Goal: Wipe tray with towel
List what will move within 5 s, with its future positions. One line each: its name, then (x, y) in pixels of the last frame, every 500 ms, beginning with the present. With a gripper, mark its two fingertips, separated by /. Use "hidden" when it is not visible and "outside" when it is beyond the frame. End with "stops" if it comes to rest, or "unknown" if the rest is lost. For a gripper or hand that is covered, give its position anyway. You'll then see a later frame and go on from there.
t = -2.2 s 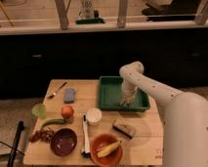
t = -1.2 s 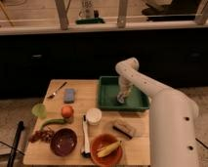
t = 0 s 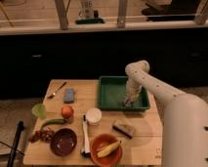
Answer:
small grey-blue towel: (128, 103) (123, 98) (123, 99) (124, 102) (125, 101) (122, 98) (117, 100) (117, 102) (119, 99) (120, 97) (122, 100)
robot's right gripper: (129, 99)/(128, 98) (124, 93)/(124, 92) (117, 94)/(116, 94) (122, 99)/(121, 99) (129, 98)/(128, 97) (123, 94)/(122, 93) (116, 96)/(115, 96) (120, 100)/(120, 99) (128, 96)/(127, 95) (122, 92)/(122, 91) (118, 96)/(117, 96)

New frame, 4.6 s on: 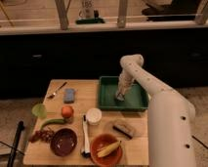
small grey-blue towel: (120, 96) (122, 100) (126, 103) (130, 101) (126, 100) (121, 100) stops
robot's right gripper: (120, 92)/(119, 91) (118, 98)/(118, 97) (128, 99)/(127, 99) (132, 96)/(131, 95) (121, 94)/(120, 94) stops

